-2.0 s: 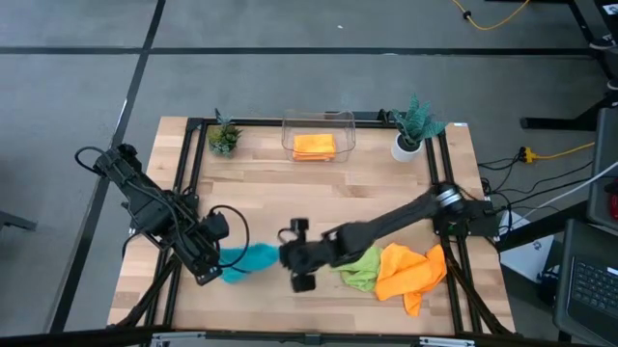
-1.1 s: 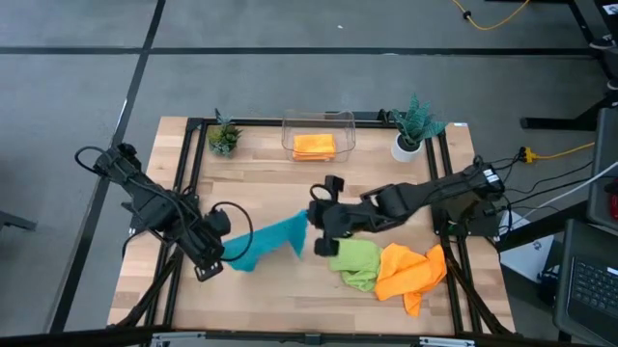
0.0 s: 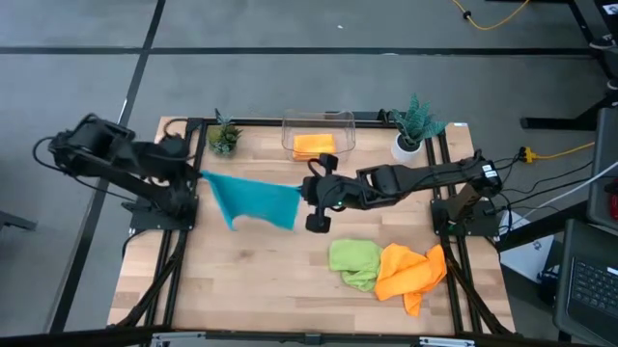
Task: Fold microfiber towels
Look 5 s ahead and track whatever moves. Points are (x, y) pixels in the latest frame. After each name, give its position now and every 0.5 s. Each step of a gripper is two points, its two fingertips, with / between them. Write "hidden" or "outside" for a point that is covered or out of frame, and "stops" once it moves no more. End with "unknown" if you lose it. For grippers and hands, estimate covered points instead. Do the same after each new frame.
teal microfiber towel: (256, 199) (255, 199) (253, 186) (261, 257) (261, 237) (261, 228) (262, 232) (262, 234) (259, 236) (256, 239) (255, 240)
robot's left gripper: (204, 176)/(204, 176) (207, 176)/(207, 176) (207, 192)/(207, 192) (204, 236)/(204, 236) (206, 214)/(206, 214) (210, 203)/(210, 203) (216, 228)/(216, 228) (218, 243)/(218, 243) (219, 254)/(219, 254) (212, 259)/(214, 265) (214, 274)/(217, 283)
robot's right gripper: (298, 191)/(298, 191) (292, 187)/(292, 187) (292, 199)/(292, 199) (303, 226)/(303, 226) (295, 201)/(295, 201) (293, 189)/(293, 189) (296, 220)/(296, 220) (298, 235)/(298, 235) (299, 244)/(299, 243) (302, 258)/(302, 251) (292, 254)/(292, 243)

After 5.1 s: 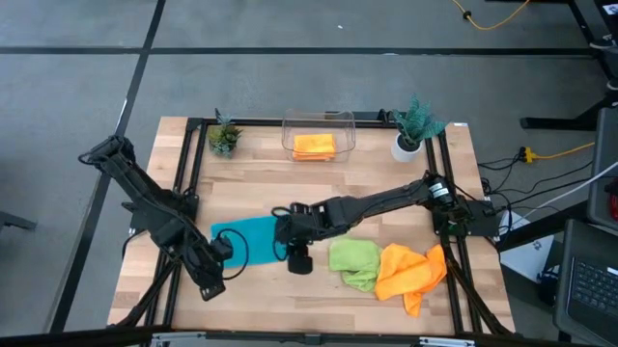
teal microfiber towel: (255, 240) (255, 240) (255, 240) (256, 233) (257, 227) (260, 228) (266, 242) (272, 247) (280, 242) stops
robot's left gripper: (215, 277)/(219, 286) (215, 288)/(216, 298) (221, 284)/(223, 293) (224, 281)/(225, 290) (228, 277)/(229, 287) (230, 274)/(232, 284) (231, 273)/(233, 283) (231, 273)/(234, 282) (236, 281)/(240, 289) (261, 313)/(263, 323) (259, 314)/(259, 325)
robot's right gripper: (285, 252)/(286, 240) (281, 249)/(283, 240) (285, 247)/(288, 239) (278, 198)/(283, 191) (259, 222)/(263, 215) (233, 253)/(236, 244) (253, 276)/(253, 266) (291, 291)/(288, 282) (307, 282)/(304, 272) (359, 286)/(354, 273) (371, 264)/(370, 251)

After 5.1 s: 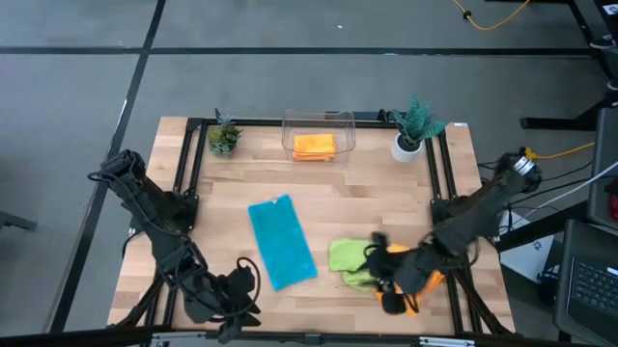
teal microfiber towel: (282, 242) (282, 242) (282, 242) (282, 242) (282, 242) (282, 242) (283, 243) (284, 245) (284, 246) (287, 258) (288, 282)
robot's left gripper: (260, 313)/(261, 324) (282, 294)/(283, 305) (286, 293)/(286, 304) (282, 287)/(283, 304) (276, 280)/(277, 296) (279, 283)/(279, 298) (277, 282)/(277, 296) (276, 285)/(276, 294) (275, 289)/(275, 290) (276, 301)/(276, 301) (282, 329)/(282, 329)
robot's right gripper: (358, 283)/(356, 271) (326, 289)/(322, 278) (318, 286)/(315, 275) (314, 291)/(310, 271) (308, 286)/(304, 267) (310, 287)/(306, 269) (311, 286)/(307, 270) (313, 279)/(311, 272) (312, 276)/(312, 275) (313, 289)/(313, 289) (314, 309)/(314, 309)

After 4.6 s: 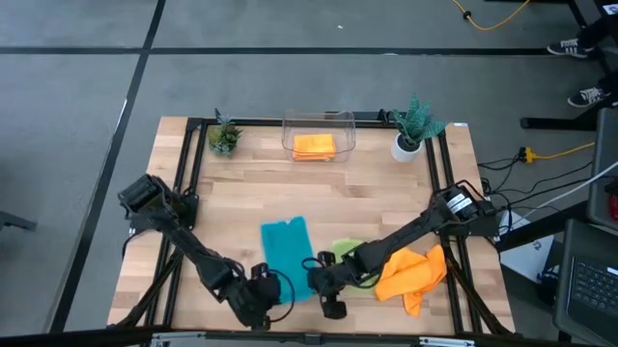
teal microfiber towel: (288, 260) (288, 287) (288, 280) (287, 278) (287, 276) stops
robot's left gripper: (278, 306)/(278, 306) (280, 323)/(280, 323) (271, 289)/(271, 289) (267, 274)/(267, 274) (267, 267)/(268, 269) (267, 257)/(268, 266) (267, 282)/(270, 292) (276, 278)/(279, 287) (276, 264)/(281, 272) (280, 262)/(285, 271) (283, 286)/(287, 296)
robot's right gripper: (316, 295)/(316, 295) (313, 303)/(313, 302) (303, 272)/(303, 272) (301, 264)/(301, 264) (300, 259)/(301, 254) (300, 261)/(301, 250) (319, 276)/(318, 265) (326, 295)/(325, 284) (330, 304)/(329, 293) (330, 304)/(329, 293) (321, 307)/(320, 296)

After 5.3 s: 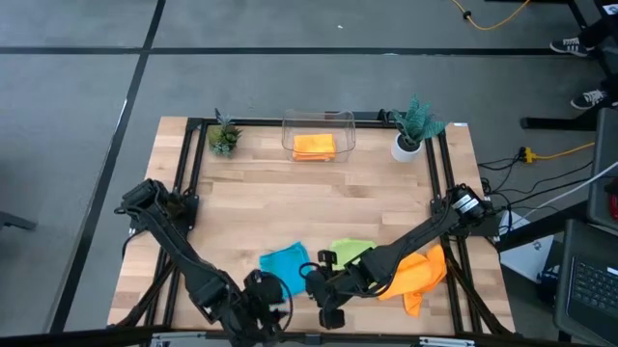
robot's left gripper: (285, 303)/(289, 314) (298, 322)/(298, 334) (304, 316)/(303, 331) (304, 315)/(302, 330) (306, 309)/(305, 323) (309, 308)/(308, 322) (308, 311)/(306, 325) (289, 325)/(287, 338) (285, 325)/(284, 337) (277, 313)/(280, 325) (271, 293)/(277, 314)
robot's right gripper: (311, 299)/(311, 288) (280, 302)/(279, 290) (260, 281)/(260, 271) (257, 277)/(257, 267) (260, 270)/(261, 260) (257, 267)/(257, 257) (286, 252)/(286, 241) (317, 267)/(315, 254) (331, 287)/(329, 274) (331, 287)/(329, 273) (322, 294)/(319, 270)

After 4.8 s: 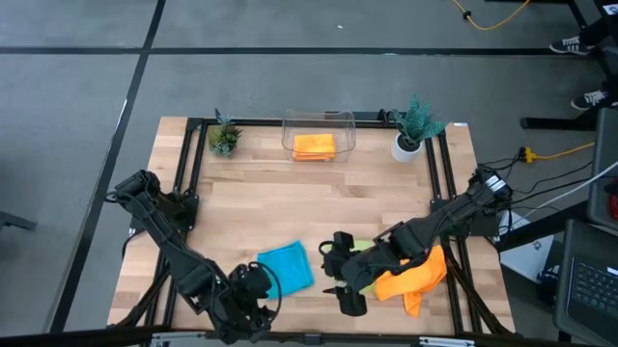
robot's left gripper: (268, 297)/(275, 314) (277, 290)/(282, 311) (272, 295)/(277, 315) (274, 296)/(279, 315) (274, 295)/(278, 310) (280, 301)/(285, 317) (278, 297)/(282, 313) (276, 296)/(281, 312) (274, 295)/(279, 309) (275, 298)/(277, 305) (274, 301)/(275, 301)
robot's right gripper: (325, 292)/(323, 269) (316, 299)/(311, 277) (311, 301)/(306, 282) (309, 296)/(305, 278) (309, 299)/(307, 280) (310, 299)/(307, 280) (310, 299)/(307, 280) (310, 300)/(308, 281) (312, 301)/(309, 282) (312, 295)/(311, 283) (313, 289)/(313, 288)

